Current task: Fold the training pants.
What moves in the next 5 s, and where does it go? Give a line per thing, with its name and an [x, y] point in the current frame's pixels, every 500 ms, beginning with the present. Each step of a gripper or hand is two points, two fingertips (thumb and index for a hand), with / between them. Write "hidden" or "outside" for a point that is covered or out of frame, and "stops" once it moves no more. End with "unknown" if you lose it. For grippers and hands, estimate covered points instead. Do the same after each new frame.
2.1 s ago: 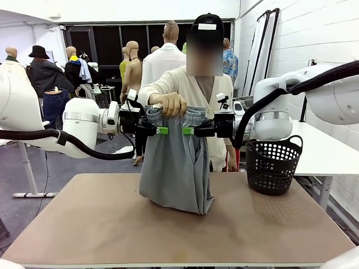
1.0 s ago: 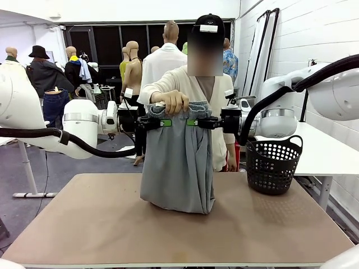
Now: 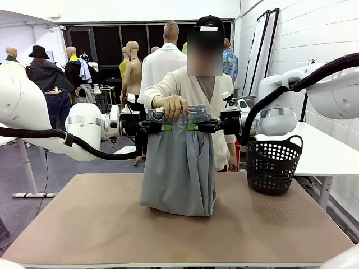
black perforated basket: [273, 166] [273, 166] [273, 166] [273, 166] [273, 166] [273, 166] [273, 166] [271, 165] [263, 154] [258, 137] [273, 127]
hand on the left: [183, 110]/[185, 114] [195, 103]/[201, 95] outside outside outside outside outside outside outside outside outside
hand on the right: [230, 170]/[234, 174] [230, 170]/[234, 174] [230, 170]/[234, 174] [229, 170]/[232, 174] [229, 170]/[232, 174] [235, 168]/[238, 172] [249, 155]/[248, 161] [262, 139]/[258, 147] [258, 137]/[255, 144] outside [255, 119]/[256, 126]
robot's left gripper: [172, 127]/[172, 127] [172, 127]/[172, 127] [172, 127]/[172, 127] [172, 127]/[172, 127] [172, 127]/[172, 127] [172, 127]/[172, 127] [172, 127]/[172, 127] [172, 127]/[172, 127] [172, 127]/[172, 127] [171, 125]/[171, 125] [171, 114]/[171, 113]
robot's right gripper: [188, 126]/[187, 127] [188, 127]/[187, 127] [188, 127]/[187, 127] [188, 127]/[187, 127] [188, 127]/[187, 127] [188, 127]/[187, 127] [188, 127]/[187, 127] [188, 127]/[187, 127] [188, 127]/[187, 127] [186, 125]/[186, 125] [184, 114]/[184, 115]

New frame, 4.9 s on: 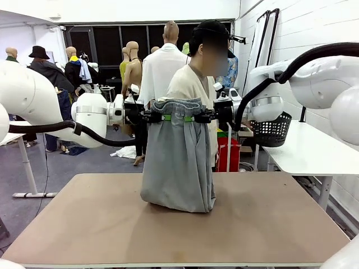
grey training pants: [178, 157] [178, 149] [177, 148] [176, 144] [175, 135] [174, 135] [173, 145] [172, 155] [171, 162] [171, 168] [171, 176]
black perforated basket: [270, 126] [285, 129] [288, 132] stops
hand on the left: outside outside [215, 173]/[212, 179] [215, 173]/[212, 179] [215, 173]/[211, 179] [219, 173]/[216, 179] [225, 173]/[223, 179] [232, 169]/[231, 175] [236, 164]/[235, 170] [239, 158]/[238, 164] [243, 156]/[241, 163]
hand on the right: [252, 120]/[253, 127] [268, 115]/[269, 123] [272, 118]/[273, 127] [261, 124]/[260, 131] outside outside outside outside outside outside outside
robot's left gripper: [171, 116]/[171, 116] [171, 105]/[171, 105] [172, 105]/[171, 105] [171, 102]/[171, 102] [169, 93]/[168, 93] [168, 98]/[168, 98] [165, 112]/[165, 112] [164, 129]/[164, 129] [164, 137]/[164, 137] [164, 139]/[164, 139] [161, 161]/[161, 162]
robot's right gripper: [184, 117]/[184, 118] [181, 106]/[181, 106] [182, 105]/[182, 106] [182, 102]/[182, 103] [182, 95]/[183, 95] [181, 100]/[181, 101] [179, 112]/[179, 112] [180, 130]/[180, 130] [181, 138]/[181, 138] [180, 139]/[180, 139] [180, 158]/[180, 157]

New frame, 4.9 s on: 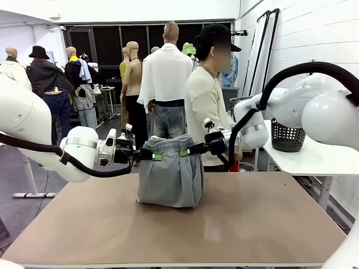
grey training pants: [171, 173] [169, 183] [169, 184] [169, 185] [169, 184] [169, 184] [169, 187] stops
hand on the left: [242, 154]/[240, 160] [247, 164]/[245, 171] outside [247, 165]/[244, 171] [246, 165]/[244, 171] outside outside outside outside outside outside
robot's left gripper: [162, 157]/[161, 158] [158, 172]/[158, 173] [158, 169]/[158, 170] [160, 170]/[160, 171] [160, 169]/[160, 169] [162, 167]/[162, 168] [163, 170]/[163, 171] [164, 171]/[164, 172] [164, 170]/[164, 171] [165, 172]/[165, 173] [166, 172]/[166, 173]
robot's right gripper: [180, 154]/[180, 153] [179, 171]/[179, 170] [180, 167]/[180, 167] [178, 168]/[178, 167] [178, 168]/[178, 167] [179, 168]/[179, 166] [180, 170]/[179, 169] [181, 172]/[180, 170] stops

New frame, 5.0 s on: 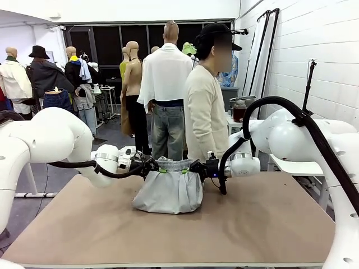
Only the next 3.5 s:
robot's left gripper: [166, 172]/[166, 173] [166, 171]/[165, 172] [166, 172]/[165, 174] [159, 170]/[157, 175] [155, 164]/[151, 176] [143, 164]/[138, 179] [139, 167]/[133, 183] [139, 168]/[134, 183]
robot's right gripper: [183, 174]/[182, 172] [182, 172]/[182, 171] [182, 174]/[182, 173] [192, 176]/[189, 169] [196, 177]/[191, 163] [202, 171]/[196, 158] stops

